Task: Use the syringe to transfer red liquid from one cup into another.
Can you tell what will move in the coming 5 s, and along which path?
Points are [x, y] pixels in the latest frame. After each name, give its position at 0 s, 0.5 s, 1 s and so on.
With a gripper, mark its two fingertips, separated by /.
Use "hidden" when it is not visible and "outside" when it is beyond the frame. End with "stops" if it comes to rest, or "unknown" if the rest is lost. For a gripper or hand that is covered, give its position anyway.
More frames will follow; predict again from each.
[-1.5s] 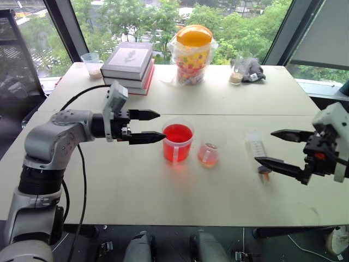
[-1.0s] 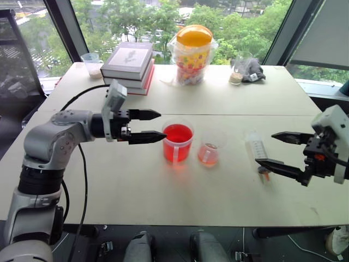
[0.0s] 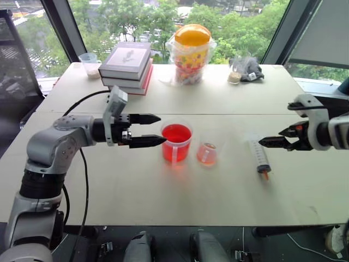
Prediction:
clear syringe with orange tip: [258, 153] [260, 154] [262, 154] [254, 133] [218, 64] [187, 107] [183, 114] stops
left gripper: [161, 119]/[167, 139] [161, 118]/[168, 139] [161, 118]/[169, 138] [160, 114]/[169, 135] [158, 103]/[166, 123] [158, 93]/[166, 113] [165, 83]/[172, 101] [175, 84]/[178, 96] [185, 85]/[185, 90] [185, 83]/[185, 88] [185, 81]/[185, 86]
right gripper: [258, 142]/[278, 134] [255, 145]/[270, 136] [252, 148]/[261, 138] [241, 128]/[250, 118] [206, 61]/[222, 55] [176, 106]/[189, 98] [172, 113]/[185, 106] [173, 114]/[186, 106] stops

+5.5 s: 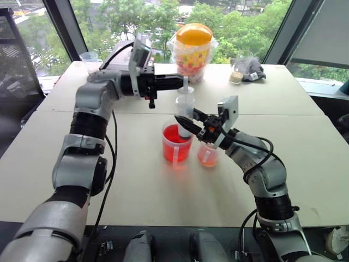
clear syringe with orange tip: [185, 112] [178, 111] [183, 99] [226, 55] [220, 112] [219, 114] [218, 114] [218, 115] [218, 114] [219, 112] [230, 116]
left gripper: [184, 78]/[184, 83] [180, 61]/[185, 79] [163, 82]/[170, 100] [167, 85]/[174, 103] [183, 71]/[190, 91] [209, 61]/[214, 83] [219, 67]/[224, 88] [227, 80]/[229, 87] [228, 82]/[230, 85] [220, 77]/[222, 86] [198, 75]/[204, 94]
right gripper: [174, 115]/[188, 108] [167, 114]/[181, 105] [171, 101]/[185, 92] [210, 60]/[230, 53] [208, 110]/[223, 104] [207, 112]/[222, 105] [206, 112]/[221, 106] [205, 114]/[220, 107] [205, 112]/[220, 106] [207, 110]/[222, 103] [218, 113]/[232, 107]

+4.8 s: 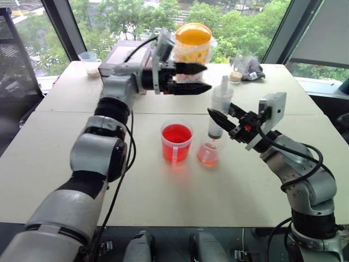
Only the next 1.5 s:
clear syringe with orange tip: [219, 111] [246, 124] [265, 144] [257, 156]
left gripper: [207, 68]/[212, 87] [185, 86]/[191, 104] [172, 102]/[179, 120] [168, 110]/[176, 128]
right gripper: [207, 109]/[222, 102] [235, 119]/[246, 115] [254, 139]/[262, 135] [240, 150]/[246, 146]

